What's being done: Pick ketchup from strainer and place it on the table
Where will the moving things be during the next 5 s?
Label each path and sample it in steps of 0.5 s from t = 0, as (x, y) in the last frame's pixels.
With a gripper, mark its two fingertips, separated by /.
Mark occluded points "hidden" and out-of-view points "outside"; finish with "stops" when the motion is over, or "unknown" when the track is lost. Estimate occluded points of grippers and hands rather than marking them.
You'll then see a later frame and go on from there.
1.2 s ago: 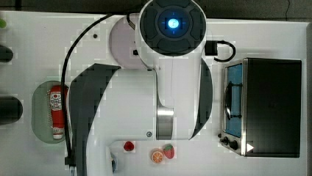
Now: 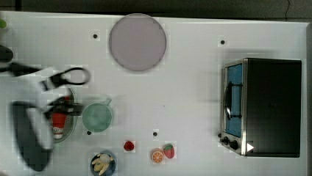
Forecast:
red ketchup bottle: (59, 111) (59, 111) (59, 111) (59, 111) (60, 111) (57, 112) (52, 114) hidden hidden hidden hidden
gripper: (80, 107)/(50, 99) (40, 120)/(10, 120) (57, 116)/(33, 117) (72, 112)/(50, 112) (71, 111)/(53, 110) (68, 117)/(54, 115) (48, 112)/(30, 108) (55, 104)/(36, 101) (126, 75)/(108, 69) (189, 82)/(174, 73) (183, 95)/(169, 87)

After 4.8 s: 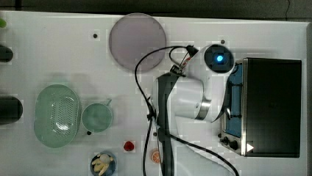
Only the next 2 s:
gripper: (191, 87)/(177, 79) (169, 97)/(156, 90) (172, 102)/(154, 93) (188, 85)/(166, 71) (194, 71)/(169, 46)

